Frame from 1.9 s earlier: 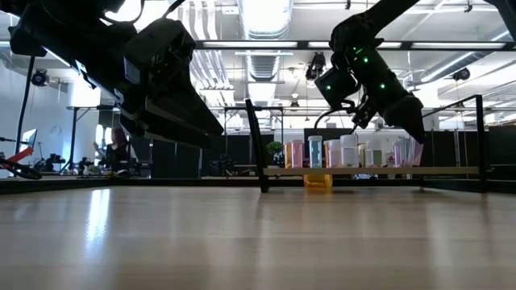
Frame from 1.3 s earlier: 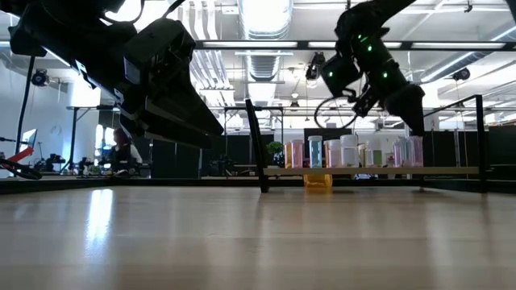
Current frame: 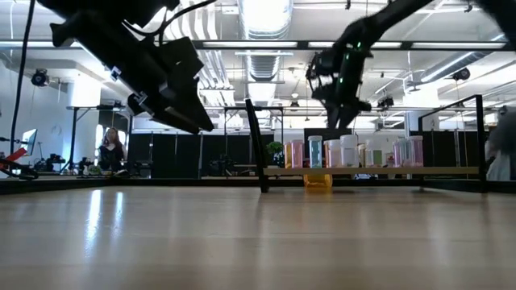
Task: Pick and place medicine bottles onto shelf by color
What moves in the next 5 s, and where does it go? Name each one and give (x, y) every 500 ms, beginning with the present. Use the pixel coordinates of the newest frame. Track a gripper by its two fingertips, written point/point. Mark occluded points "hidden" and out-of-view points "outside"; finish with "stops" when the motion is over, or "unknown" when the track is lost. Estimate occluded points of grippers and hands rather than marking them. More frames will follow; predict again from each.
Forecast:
amber pill bottle with capsules: (331, 154) (331, 154) (331, 154) (330, 154) (328, 153) (321, 158) (317, 160) stops
amber pill bottle: (318, 180) (318, 180) (318, 180) (314, 180) (305, 180) (292, 180) (278, 179) (268, 179) stops
robot's right gripper: (332, 129)/(339, 130) (339, 160)/(342, 161) (333, 166)/(333, 166) (334, 167)/(334, 167) (324, 178)/(324, 178) (306, 176)/(306, 176) (290, 171)/(290, 171) (284, 155)/(284, 155) (318, 131)/(320, 132) (314, 144)/(325, 148) (310, 151)/(319, 153)

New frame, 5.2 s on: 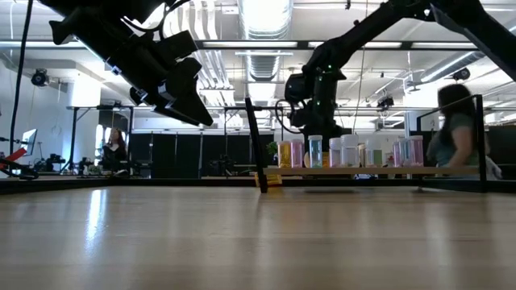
amber pill bottle with capsules: (317, 160) (320, 146) (331, 97) (356, 72) (354, 129) (328, 171) (334, 172) (340, 173) stops
robot's left gripper: (200, 121)/(211, 121) (200, 121)/(211, 121) (206, 111)/(215, 110) (227, 1)/outside (267, 27)/(275, 11) (303, 43)/(313, 27) (309, 83)/(317, 72) (229, 96)/(242, 91) (243, 88)/(248, 86) (242, 114)/(242, 114) (259, 142)/(259, 142)
robot's right gripper: (314, 158)/(322, 159) (308, 146)/(312, 147) (314, 90)/(318, 94) (350, 51)/(347, 61) (346, 119)/(339, 126) (324, 167)/(318, 168) (357, 202)/(338, 192) (426, 163)/(396, 168) (408, 115)/(393, 123) (389, 135)/(382, 138) (390, 144)/(384, 145)

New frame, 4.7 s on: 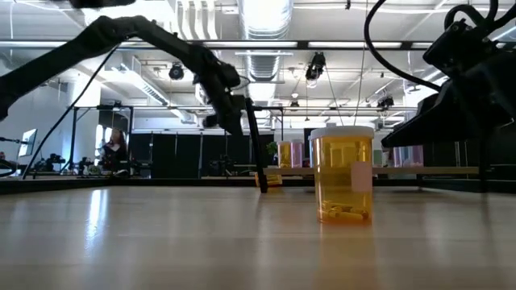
pink pill bottle: (416, 151) (420, 151) (430, 151) (436, 151) stops
wooden shelf with black frame: (368, 157) (374, 157) (382, 157) stops
robot's left gripper: (240, 135)/(240, 135) (265, 145)/(265, 145) (274, 148)/(274, 148) (267, 139)/(267, 139) (263, 149)/(262, 150) (266, 167)/(265, 172) (254, 178)/(254, 183) (251, 180)/(254, 181) (263, 171)/(268, 171) (258, 175)/(263, 176) (259, 162)/(260, 165)
robot's right gripper: (390, 143)/(384, 144) (390, 144)/(384, 145) (390, 143)/(384, 144) (390, 143)/(384, 144) (391, 147)/(385, 147) (392, 156)/(386, 156) (388, 149)/(383, 151) stops

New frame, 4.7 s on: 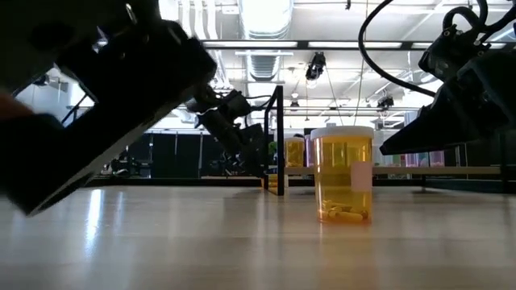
amber pill bottle: (272, 180) (273, 180) (273, 180) (273, 180) (272, 180) (271, 180) (273, 179) (278, 179) (286, 179) stops
robot's left gripper: (259, 174)/(262, 176) (269, 160)/(269, 164) (270, 164)/(271, 166) (253, 181)/(253, 182) (251, 159)/(251, 159) (261, 167)/(264, 169) (263, 168)/(265, 169) (249, 183)/(250, 184) (245, 163)/(246, 163) (244, 126)/(246, 126) (241, 120)/(244, 120)
robot's right gripper: (387, 147)/(383, 151) (386, 146)/(383, 151) (385, 143)/(383, 151) (378, 129)/(376, 140) (380, 131)/(377, 141) (380, 134)/(378, 143) (377, 129)/(376, 140) (372, 118)/(371, 131) (373, 120)/(372, 133) outside/(329, 24) (305, 106)/(312, 113)

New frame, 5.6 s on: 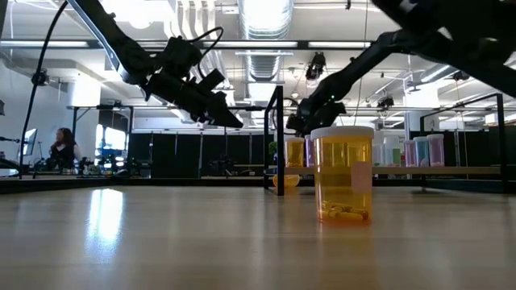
amber pill bottle: (286, 179) (279, 179) (275, 178) (255, 171) (245, 170) (243, 173) (241, 175) (235, 178) (231, 180) stops
robot's left gripper: (240, 124)/(243, 124) (240, 124)/(243, 124) (241, 128)/(243, 127) (240, 136)/(243, 136) (239, 138)/(241, 138) (228, 108)/(231, 108) (235, 83)/(237, 82) (227, 109)/(231, 109) (238, 155)/(242, 156) (232, 177)/(236, 183) (225, 184)/(227, 187)
robot's right gripper: (295, 159)/(292, 162) (291, 170)/(285, 173) (293, 170)/(288, 173) (272, 171)/(271, 171) (262, 141)/(262, 141) (277, 92)/(276, 92) (299, 47)/(299, 47) (326, 53)/(326, 53) (371, 65)/(370, 65) (403, 47)/(403, 48) (423, 62)/(422, 62)

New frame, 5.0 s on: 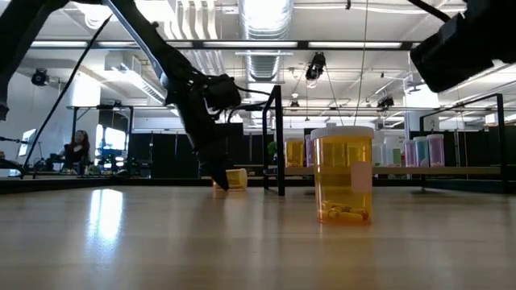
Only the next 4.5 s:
amber pill bottle: (230, 180) (237, 118) (273, 61) (297, 48) (305, 51) (307, 47) (310, 52) (318, 75) (327, 101) (337, 128)
robot's left gripper: (225, 184)/(227, 187) (238, 139)/(239, 137) (278, 72)/(279, 66) (308, 72)/(311, 66) (311, 65)/(314, 59) (312, 63)/(316, 57) (311, 73)/(315, 66) (298, 110)/(306, 110) (286, 76)/(292, 69) (282, 83)/(288, 75)
robot's right gripper: (423, 62)/(422, 62) (399, 77)/(399, 77) (333, 6)/(332, 7) (342, 47)/(336, 54) (321, 24)/(318, 46) (311, 24)/(310, 39) (313, 31)/(311, 45) (324, 24)/(322, 39) (336, 42)/(340, 46) (336, 109)/(342, 111)

